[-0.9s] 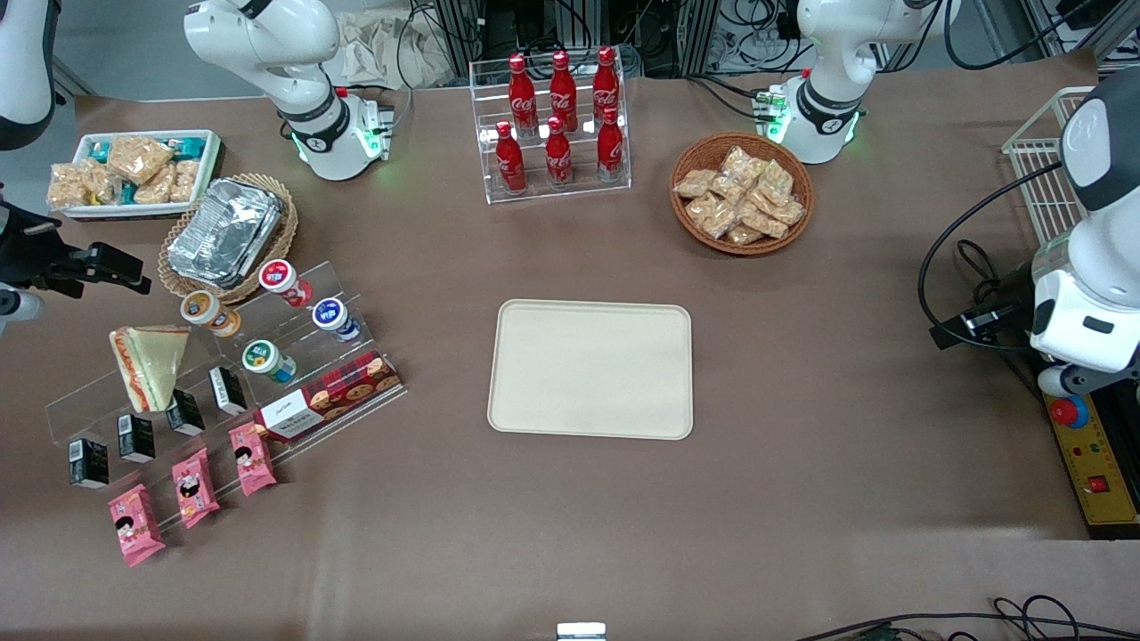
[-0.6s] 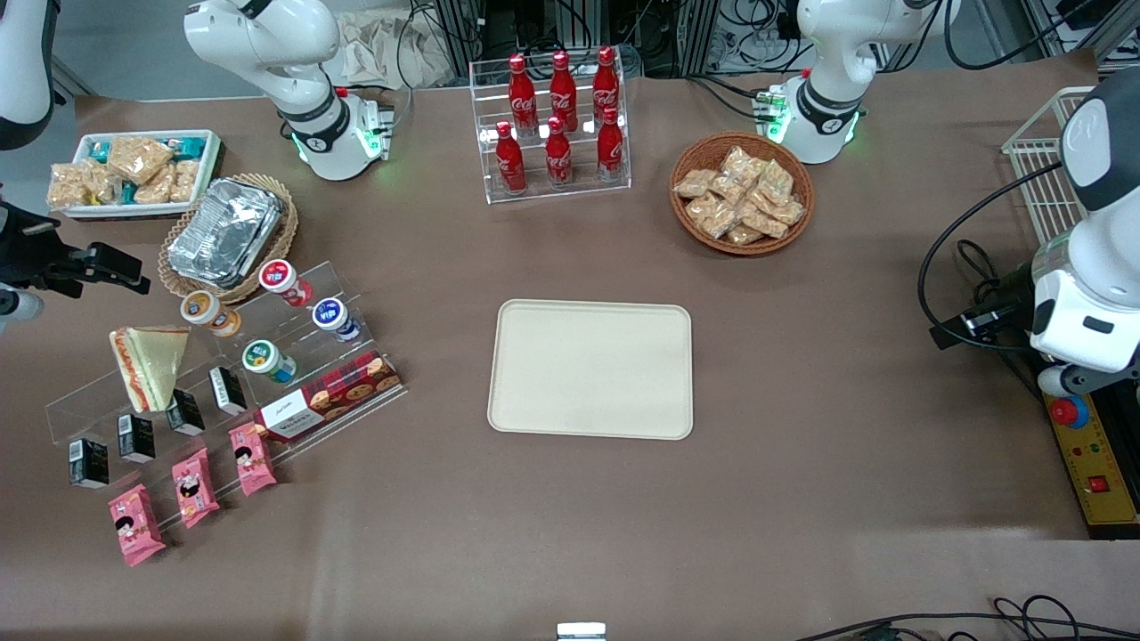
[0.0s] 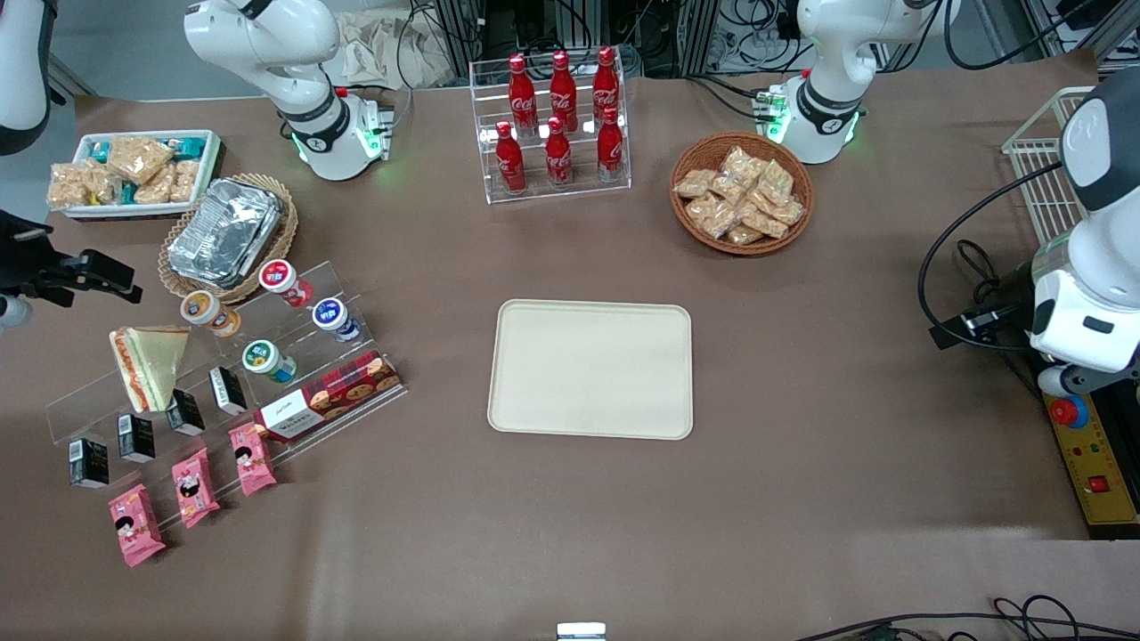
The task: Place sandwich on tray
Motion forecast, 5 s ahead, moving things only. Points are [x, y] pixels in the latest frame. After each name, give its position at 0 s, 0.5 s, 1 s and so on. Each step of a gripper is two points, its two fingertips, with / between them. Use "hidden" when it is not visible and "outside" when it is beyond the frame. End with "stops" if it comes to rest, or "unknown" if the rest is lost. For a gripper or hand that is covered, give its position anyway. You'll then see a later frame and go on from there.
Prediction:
wrapped triangular sandwich: [148, 363] [148, 363] [148, 363] [148, 363] [151, 363] [151, 363] [153, 363] [142, 367] [105, 376] [121, 393] [234, 396]
gripper: [77, 301]/[139, 297] [22, 295]/[86, 287] [28, 315]/[89, 305] [89, 351]/[144, 343] [111, 364]/[163, 356] [124, 366]/[171, 360] [138, 360]/[174, 356] [145, 360]/[165, 358] [90, 365]/[114, 361] [102, 382]/[128, 375] [218, 386]/[234, 377]

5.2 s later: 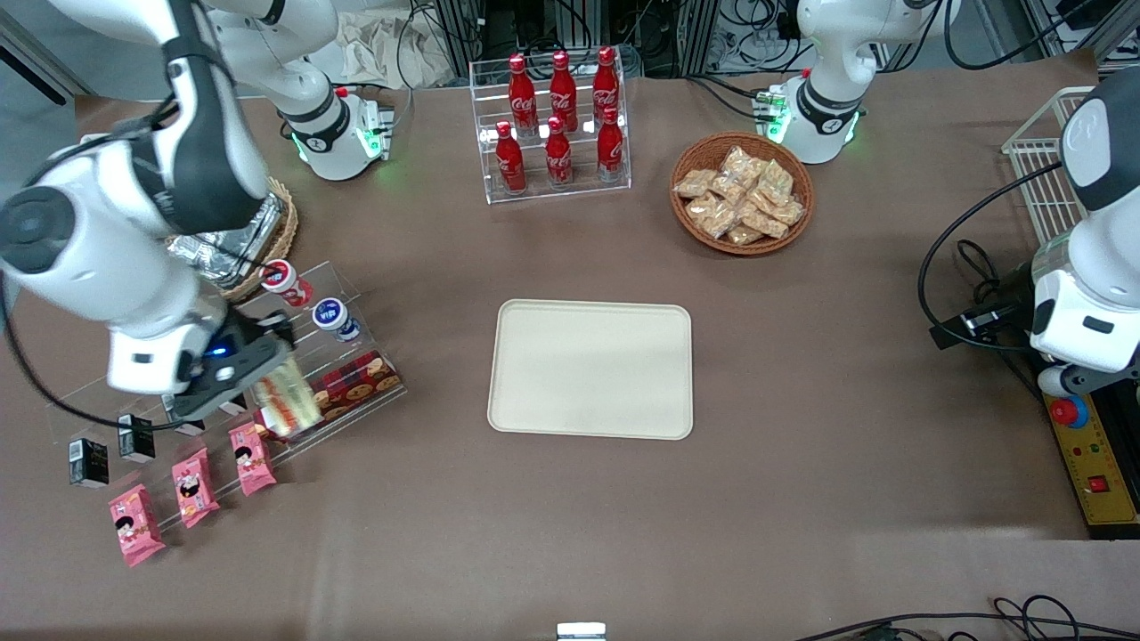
wrapped triangular sandwich: [285, 394] [384, 383] [478, 389] [552, 397] [573, 396] [581, 397] [579, 398] stops
gripper: [270, 378]/[284, 368] [359, 366]/[370, 354] [450, 384]/[458, 371] [531, 394]/[535, 381] [551, 398]/[553, 385] [570, 400]/[570, 388] [571, 403]/[571, 389] [566, 417]/[568, 376] [568, 415]/[572, 370] [500, 417]/[516, 365] [362, 440]/[395, 386]

